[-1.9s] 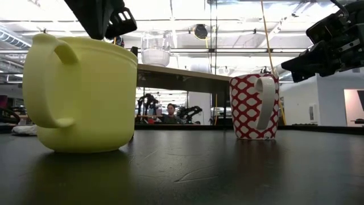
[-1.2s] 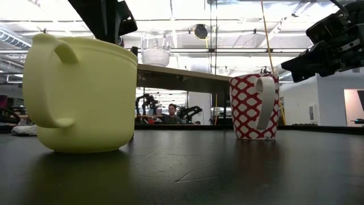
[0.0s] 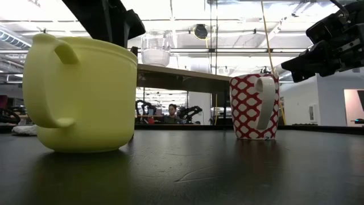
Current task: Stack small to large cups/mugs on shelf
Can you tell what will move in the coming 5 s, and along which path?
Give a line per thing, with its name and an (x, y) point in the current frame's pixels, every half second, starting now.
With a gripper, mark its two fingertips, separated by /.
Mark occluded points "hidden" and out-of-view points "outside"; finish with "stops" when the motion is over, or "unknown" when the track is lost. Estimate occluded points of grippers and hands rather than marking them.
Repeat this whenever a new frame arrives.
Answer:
yellow mug: (81, 94) (94, 98) (104, 102) stops
left gripper: (110, 61)/(122, 57) (106, 65)/(118, 61) (103, 69)/(116, 65) (105, 72)/(117, 66) (107, 75)/(118, 68) (107, 76)/(118, 69) (105, 77)/(116, 70) (103, 77)/(113, 71) (100, 78)/(109, 71) stops

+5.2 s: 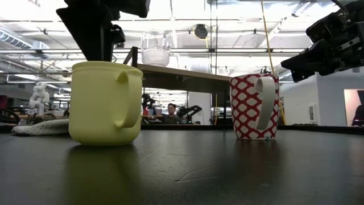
yellow mug: (106, 104) (102, 103) (96, 103) (85, 102) (85, 71) (98, 17) (96, 7) (97, 17) (105, 6) hidden hidden
left gripper: (99, 76)/(108, 71) (91, 86)/(100, 80) (92, 84)/(100, 79) (93, 82)/(100, 78) (93, 56)/(100, 55) (96, 13)/(103, 18) (90, 7)/(98, 14) (86, 16)/(93, 22) (97, 5)/(103, 10) outside outside

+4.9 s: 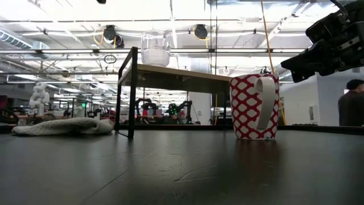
yellow mug: hidden hidden (198, 1) (201, 8) (205, 19) (195, 33) (191, 45) (189, 51) (188, 53) stops
left gripper: outside outside outside outside (196, 19)/(195, 21) (184, 30)/(183, 32) (179, 40)/(178, 41) (179, 45)/(177, 46) (178, 46)/(176, 47) stops

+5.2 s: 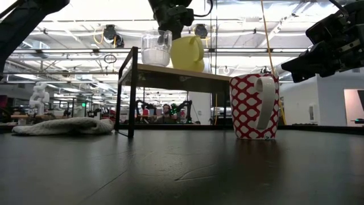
left gripper: (178, 48)/(176, 49) (178, 48)/(175, 49) (177, 46)/(174, 47) (174, 45)/(172, 46) (175, 46)/(171, 47) (177, 47)/(172, 47) (181, 47)/(172, 47) (180, 48)/(170, 47) (179, 42)/(169, 40) (179, 38)/(169, 35) outside

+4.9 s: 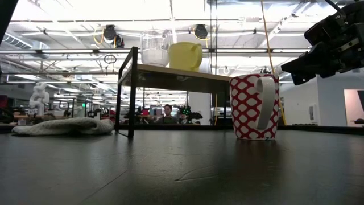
left gripper: outside outside outside outside (120, 14)/(117, 16) (114, 27)/(111, 29) (106, 43)/(104, 45) (101, 55)/(99, 57) (100, 60)/(98, 62) (100, 62)/(97, 64) (98, 63)/(96, 64)
right gripper: (282, 67)/(284, 69) (282, 68)/(284, 70) (282, 68)/(284, 71) (282, 68)/(284, 71) (282, 68)/(284, 71) (282, 69)/(284, 71) (282, 70)/(284, 72) (282, 72)/(284, 73) (283, 68)/(284, 64) (281, 55)/(276, 44) (272, 54)/(261, 39)

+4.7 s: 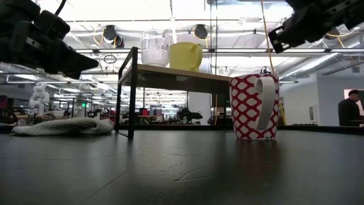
red and white patterned mug: (254, 106) (254, 106) (254, 106) (254, 106) (254, 106) (254, 106) (254, 106) (254, 106) (254, 106) (252, 106) (247, 74)
left gripper: (99, 63)/(97, 64) (98, 63)/(96, 64) (98, 63)/(96, 64) (98, 63)/(96, 64) (98, 63)/(96, 64) (98, 63)/(96, 65) (98, 63)/(96, 65) (98, 64)/(95, 66) (97, 66)/(95, 68) (97, 67)/(95, 68) (96, 69)/(93, 71)
right gripper: (275, 48)/(269, 37) (270, 58)/(255, 40) (260, 52)/(245, 34) (251, 65)/(238, 46) (251, 70)/(239, 52) (252, 76)/(241, 56) (249, 80)/(236, 59) (248, 86)/(235, 67) (248, 93)/(236, 78) (247, 93)/(242, 88) (246, 59)/(242, 56)

